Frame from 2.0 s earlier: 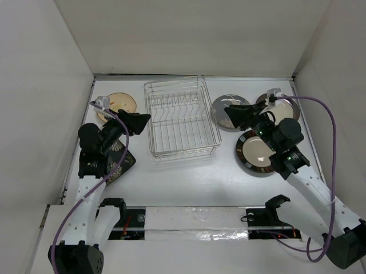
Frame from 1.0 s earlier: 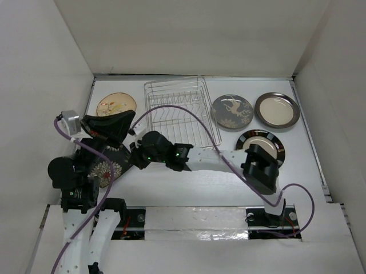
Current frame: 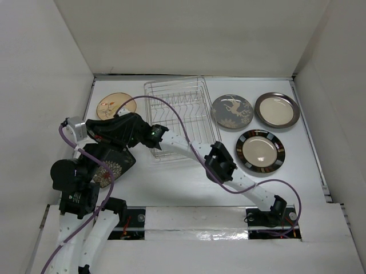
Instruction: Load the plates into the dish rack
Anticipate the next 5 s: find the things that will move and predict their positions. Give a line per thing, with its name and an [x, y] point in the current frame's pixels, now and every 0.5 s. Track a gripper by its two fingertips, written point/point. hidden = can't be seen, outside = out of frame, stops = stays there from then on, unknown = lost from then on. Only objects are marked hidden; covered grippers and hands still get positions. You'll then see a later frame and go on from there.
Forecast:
black square floral plate: [109, 160] [109, 160] [107, 162] [101, 166] [104, 169] [104, 165] [120, 132] [172, 87] [212, 85] [217, 86] [211, 87]
robot's right gripper: [118, 146]/[128, 139] [120, 153]/[129, 145] [117, 160]/[124, 154] [117, 159]/[118, 158] [118, 160]/[118, 159] [117, 151]/[118, 151] [136, 121]/[137, 121] [190, 82]/[190, 82] [229, 78]/[230, 78] [230, 77]/[230, 77] [222, 78]/[222, 77]

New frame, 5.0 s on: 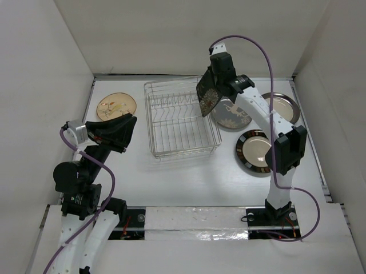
black square floral plate: [211, 87] [206, 91] [202, 96] stops
tan plate with bird design: [116, 108] [116, 108] [116, 108] [116, 108] [116, 108] [116, 108] [116, 108] [116, 108] [117, 107] [117, 104] [115, 99]
robot's left gripper: [131, 113]/[136, 115] [132, 113]/[136, 115] [131, 112]/[134, 114] [132, 108]/[133, 108] [134, 105]/[135, 105] [138, 107]/[143, 105] [103, 122]/[108, 113] [105, 125]/[109, 116] [108, 122]/[110, 116] [109, 118]/[109, 117] [102, 109]/[103, 107]
robot's right gripper: [222, 78]/[222, 77] [218, 78]/[218, 78] [210, 83]/[210, 83] [206, 87]/[209, 86] [202, 83]/[219, 79] [218, 107]/[220, 107] [222, 124]/[230, 122] [220, 126]/[227, 124] [219, 127]/[226, 125] [222, 125]/[229, 123] [218, 127]/[230, 124]

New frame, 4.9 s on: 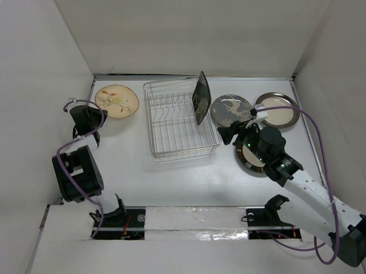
tan plate with bird design: [117, 101] [116, 90] [142, 97] [149, 103] [154, 106] [156, 109] [155, 112] [177, 99] [193, 92] [193, 95] [194, 97]
robot's left gripper: [104, 111]/[105, 110] [95, 97]/[96, 96] [125, 107]/[125, 106] [133, 114]/[133, 113] [135, 114]/[135, 113] [137, 116]/[137, 116] [136, 119]/[137, 116] [135, 117]/[137, 113] stops
robot's right gripper: [218, 127]/[230, 124] [220, 125]/[221, 125] [186, 108]/[199, 103] [176, 109]/[188, 104] [188, 111]/[200, 105] [168, 109]/[177, 104] [163, 108]/[165, 107] [187, 93]/[191, 92] [198, 79]/[201, 78] [198, 85]/[201, 84] [197, 90]/[201, 89]

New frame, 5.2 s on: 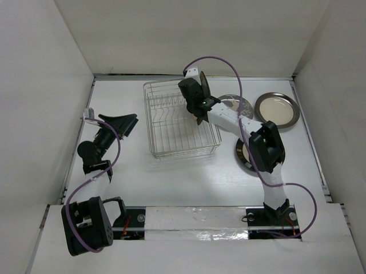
cream plate with metallic rim: [277, 110] [277, 110] [277, 110] [277, 110] [277, 110] [277, 110] [277, 110] [276, 107] [275, 92] [257, 70] [202, 59]
robot's left gripper: [136, 118]/[135, 114] [136, 118]/[135, 114] [135, 117]/[135, 114] [138, 115]/[138, 115] [155, 116]/[155, 116] [161, 130]/[162, 131] [162, 132]/[164, 132] [161, 132]/[163, 132] [161, 132]/[163, 132] [157, 130]/[160, 131] [148, 127]/[151, 127]
robot's right gripper: [196, 95]/[199, 94] [192, 95]/[201, 94] [187, 88]/[202, 86] [250, 90]/[250, 90] [277, 112]/[287, 122] [285, 119]/[290, 132] [284, 118]/[286, 128] [286, 119]/[286, 119] [288, 116]/[288, 116] [273, 74]/[273, 74] [214, 50]/[214, 50]

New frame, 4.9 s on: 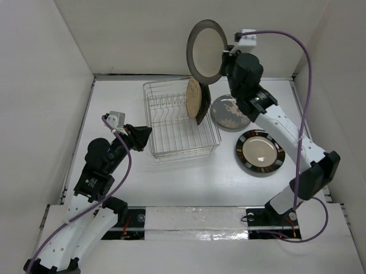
cream plate with metallic rim: [207, 52] [189, 77] [188, 82] [186, 90] [185, 94] [185, 96] stops
robot's right gripper: [226, 52]/[226, 52] [193, 62]/[194, 62] [193, 70]/[193, 70] [192, 80]/[192, 80] [191, 87]/[191, 87] [190, 93]/[191, 93] [179, 98]/[194, 94] [231, 80]/[231, 80] [252, 106]/[260, 111] [244, 112]/[250, 117] [248, 114]/[248, 114]

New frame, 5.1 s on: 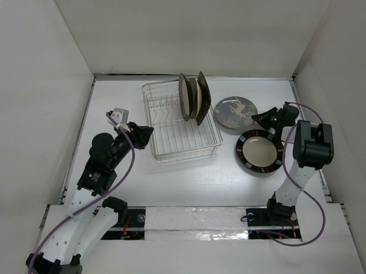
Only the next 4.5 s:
grey plate with deer design: [236, 113] [253, 74] [191, 74] [176, 85] [177, 91] [174, 98] stops
robot's right gripper: [253, 116]/[253, 116] [271, 81]/[271, 81] [199, 65]/[199, 65] [189, 78]/[189, 78] [185, 84]/[185, 84] [181, 88]/[181, 88] [176, 93]/[178, 93] [170, 94]/[184, 90] [244, 119]/[244, 119] [256, 144]/[256, 144]

